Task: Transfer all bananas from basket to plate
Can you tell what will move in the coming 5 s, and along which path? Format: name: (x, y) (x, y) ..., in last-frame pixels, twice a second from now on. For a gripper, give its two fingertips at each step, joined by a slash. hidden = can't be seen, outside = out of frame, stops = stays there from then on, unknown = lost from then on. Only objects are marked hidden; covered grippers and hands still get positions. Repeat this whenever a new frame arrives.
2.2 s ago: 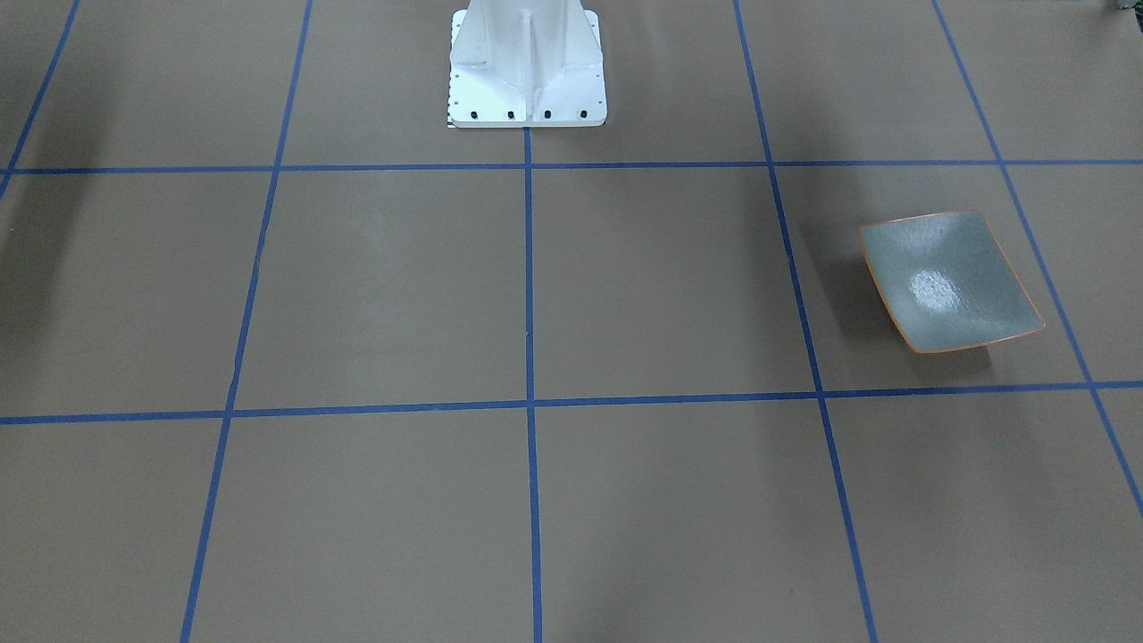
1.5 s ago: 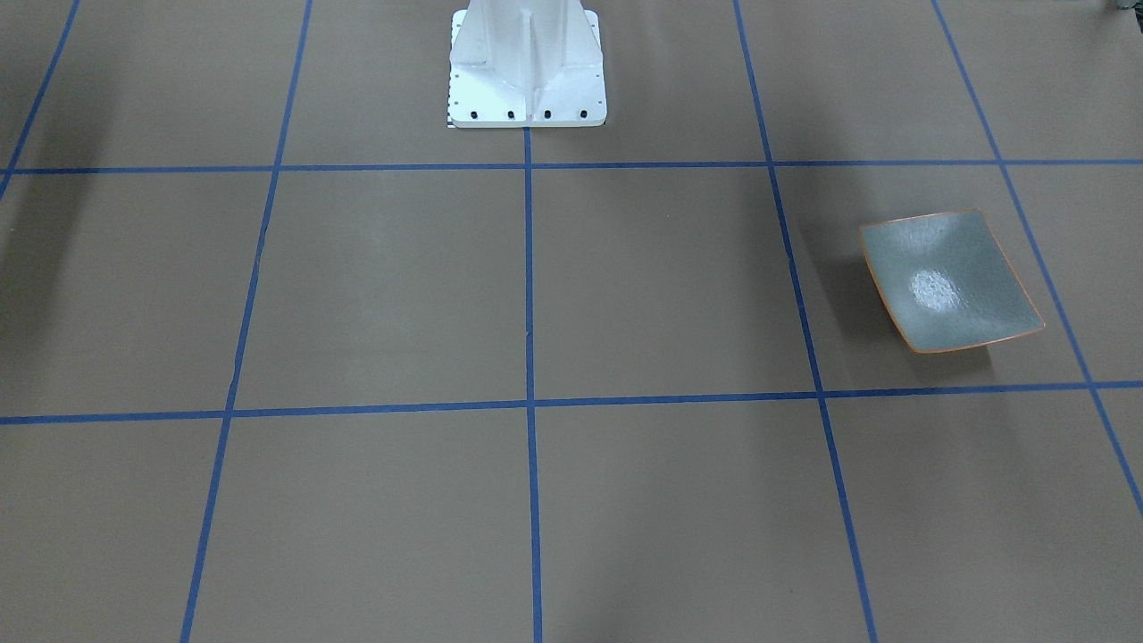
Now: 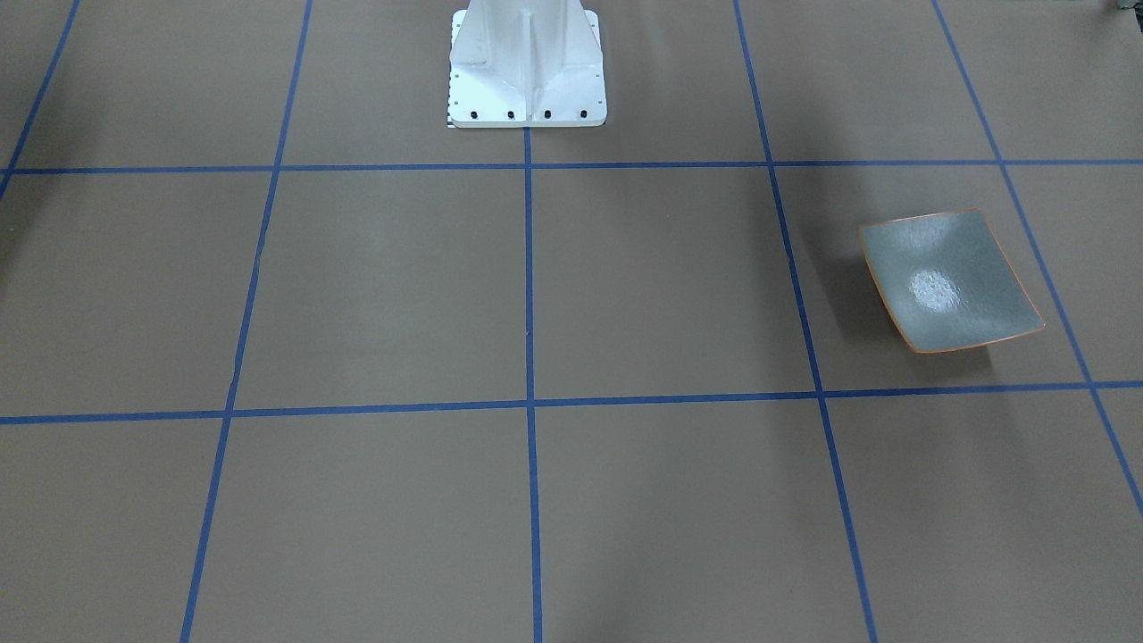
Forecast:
slender greenish-yellow banana: hidden hidden hidden hidden hidden hidden hidden hidden (73, 376) (249, 342) (355, 302)
robot's left gripper: outside outside outside outside outside outside outside/(1126, 250) (941, 301)/(879, 250) (739, 270)/(676, 220) (660, 254)/(592, 219) (596, 231)/(535, 209)
robot's right gripper: outside outside outside outside outside outside outside outside (25, 298)/outside (242, 278)/(213, 291) (428, 231)/(399, 248)

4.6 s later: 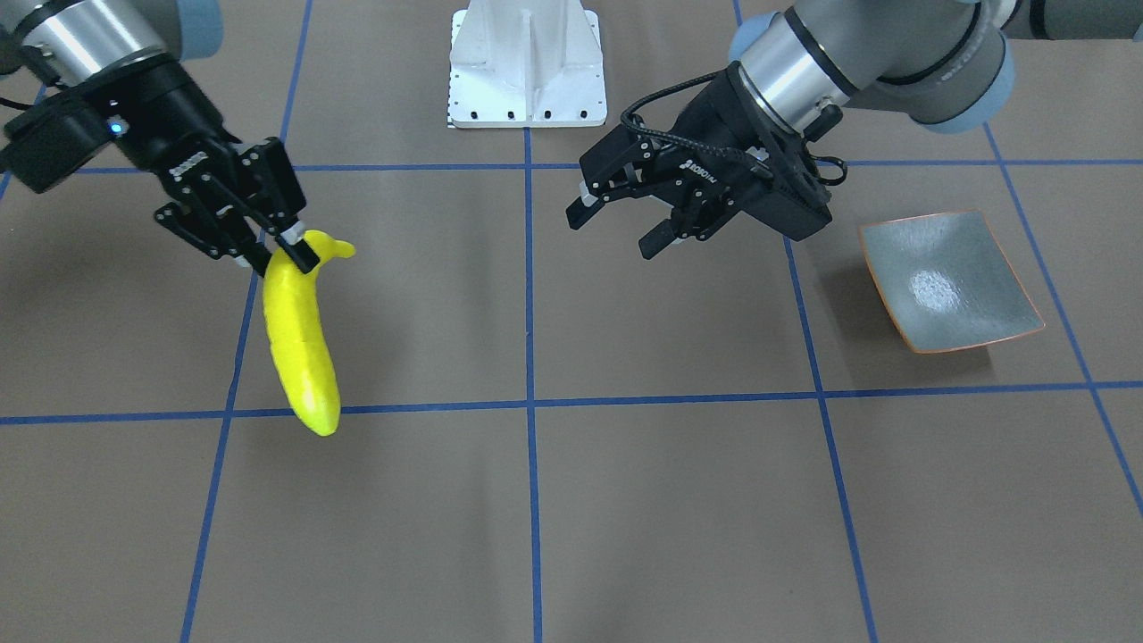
slender greenish-yellow banana: (298, 332) (377, 290) (457, 248) (536, 206) (546, 199) (550, 199) (564, 207) (610, 223) (741, 257) (854, 266) (941, 261)
robot's left gripper: (639, 249)/(573, 220) (586, 223)/(526, 201) (566, 206)/(512, 186) (565, 224)/(513, 209) (541, 216)/(497, 203) (525, 218)/(504, 212) (529, 220)/(508, 214) (574, 248)/(555, 245) (703, 293)/(689, 295) (849, 287)/(834, 286) (921, 280)/(902, 278)
robot's right gripper: (304, 268)/(275, 282) (459, 216)/(430, 234) (528, 172)/(500, 192) (546, 148)/(518, 169) (550, 144)/(522, 165) (550, 146)/(522, 167) (557, 127)/(493, 176) (510, 151)/(442, 195) (373, 218)/(307, 245) (171, 257)/(99, 271) (11, 247)/outside

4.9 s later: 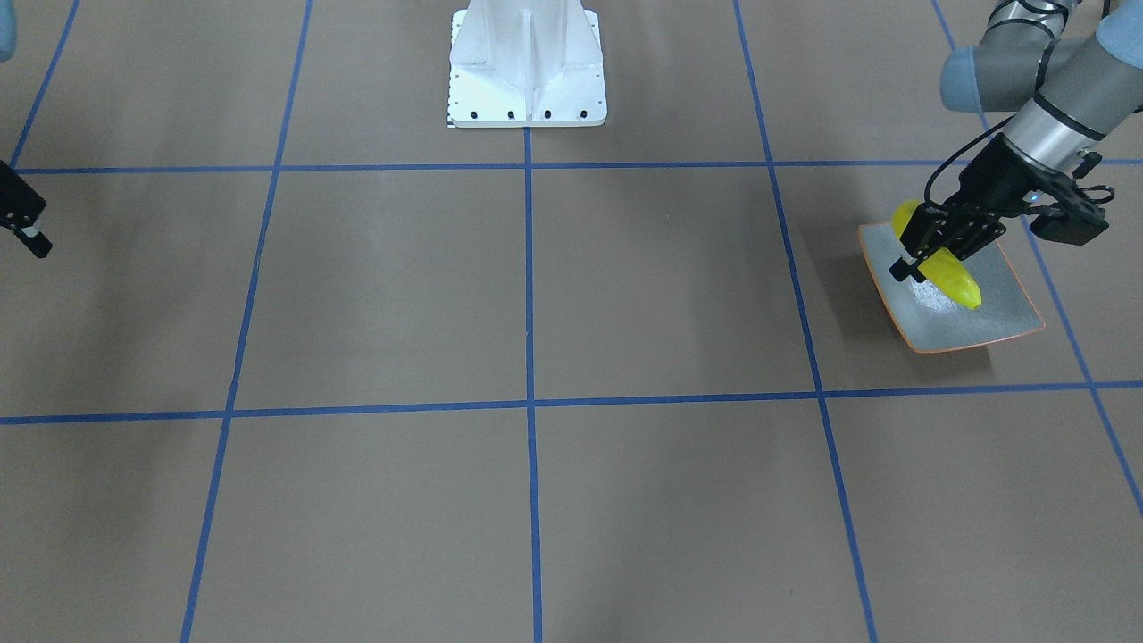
slender greenish-yellow banana: (936, 257) (968, 279) (946, 279) (931, 277) stops
robot's left gripper: (914, 279)/(896, 277) (949, 293)/(928, 291) (977, 309)/(948, 304) (1013, 311)/(957, 297) (1034, 299)/(974, 280) (1032, 298)/(973, 277) (1031, 299)/(971, 277) (1030, 300)/(970, 277) (1028, 300)/(968, 278) (1023, 299)/(964, 275) (1002, 303)/(943, 277)
robot's right gripper: (34, 250)/outside outside outside outside outside outside outside outside outside outside outside

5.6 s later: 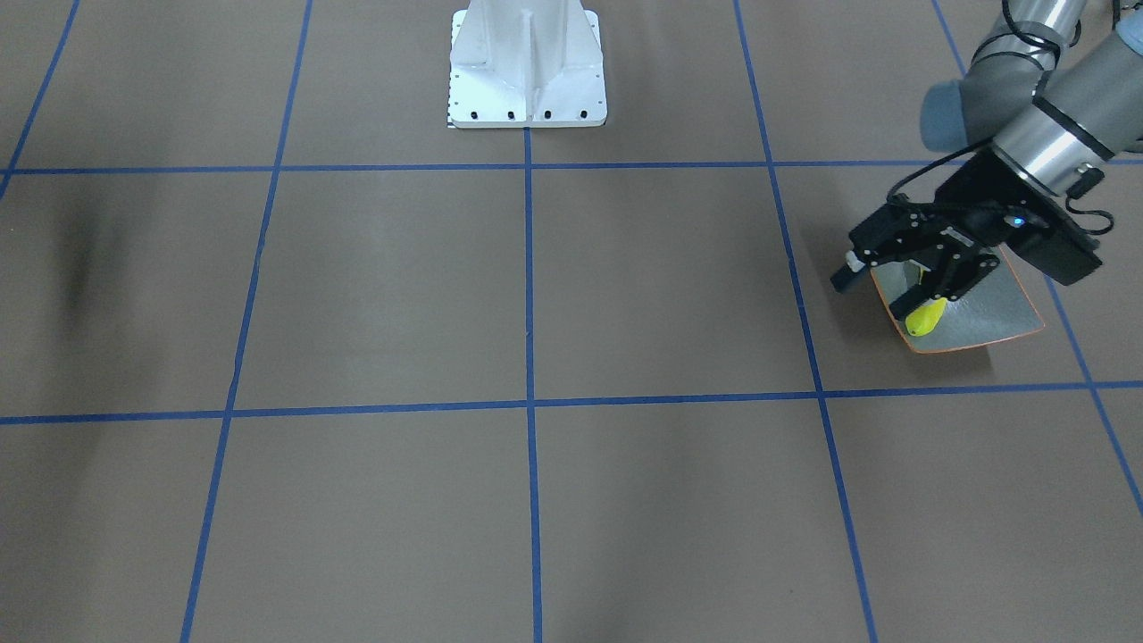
yellow banana: hidden (125, 327) (272, 291) (418, 251) (466, 216) (515, 181) (574, 204) (633, 232) (712, 257) (819, 277) (926, 297)
robot's left gripper: (892, 313)/(837, 286) (706, 231)/(653, 189) (595, 175)/(542, 120) (565, 155)/(513, 96) (563, 151)/(511, 91) (548, 141)/(514, 100) (542, 130)/(522, 105) (581, 158)/(562, 136) (742, 234)/(723, 218) (923, 267)/(900, 255) (1007, 266)/(982, 255)
robot's right gripper: outside (72, 345)/(48, 337) (284, 303)/(260, 303) (424, 245)/(399, 255) (505, 187)/(479, 203) (527, 170)/(501, 187) (533, 160)/(499, 185) (493, 167)/(438, 205) (388, 253)/(330, 261) (252, 280)/(186, 273) (85, 262)/(4, 258)

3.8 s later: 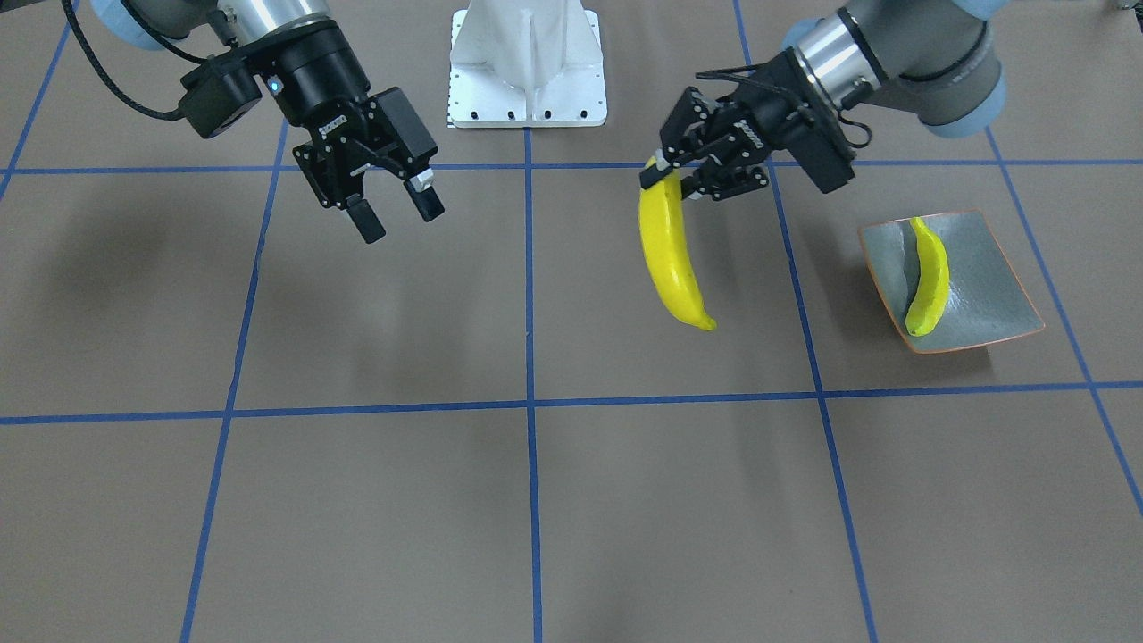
yellow banana: (668, 248) (775, 268) (883, 289) (990, 309) (987, 301) (973, 291) (958, 281) stops
robot's left gripper: (668, 205)/(649, 187) (853, 261)/(832, 247) (988, 267)/(963, 256) (1018, 266)/(992, 255) (1040, 256)/(981, 228) (1018, 243)/(958, 209) stops
robot's right gripper: (429, 222)/(374, 243) (317, 274)/(254, 271) (154, 276)/(81, 268) outside outside outside outside outside outside outside outside

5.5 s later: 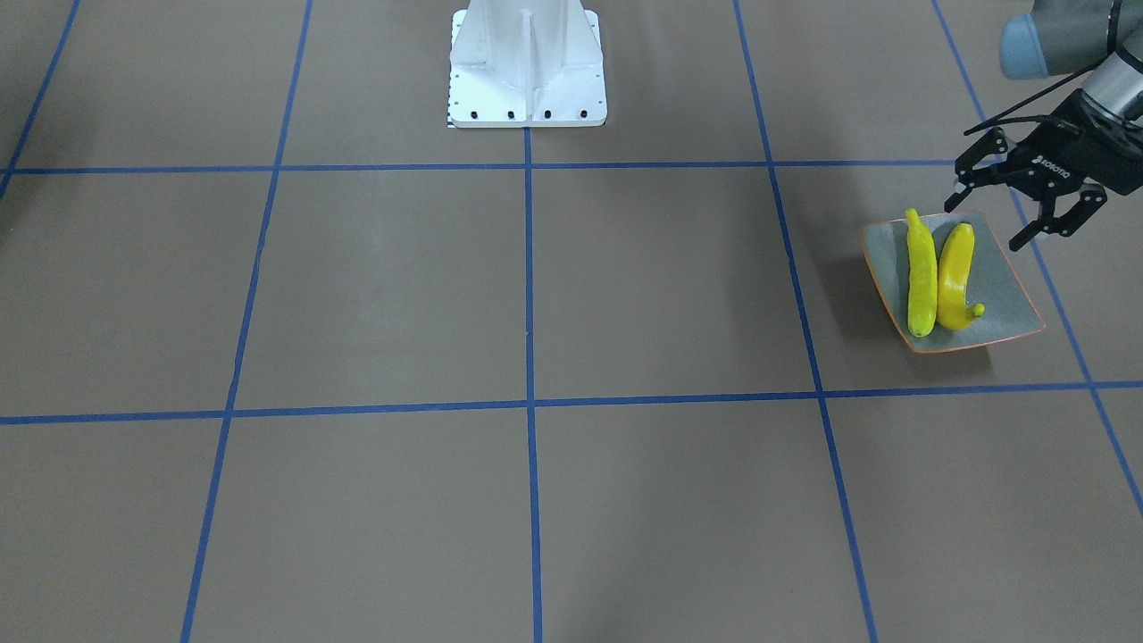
thick yellow banana: hidden hidden hidden hidden hidden (334, 259) (381, 236) (453, 202) (518, 171) (532, 166) (546, 161)
robot's left gripper: (1009, 247)/(948, 212) (1008, 247)/(947, 212) (991, 255)/(930, 218) (875, 261)/(819, 215) (705, 213)/(653, 156) (632, 173)/(579, 110) (603, 146)/(549, 79) (593, 135)/(540, 68) (584, 117)/(531, 49) (565, 103)/(526, 53) (555, 97)/(533, 68)
robot's right gripper: outside outside outside outside (57, 321)/(34, 314) (276, 269)/(253, 267) (411, 215)/(386, 220) (505, 165)/(479, 177) (536, 147)/(509, 161) (553, 135)/(526, 150) (563, 119)/(536, 138)

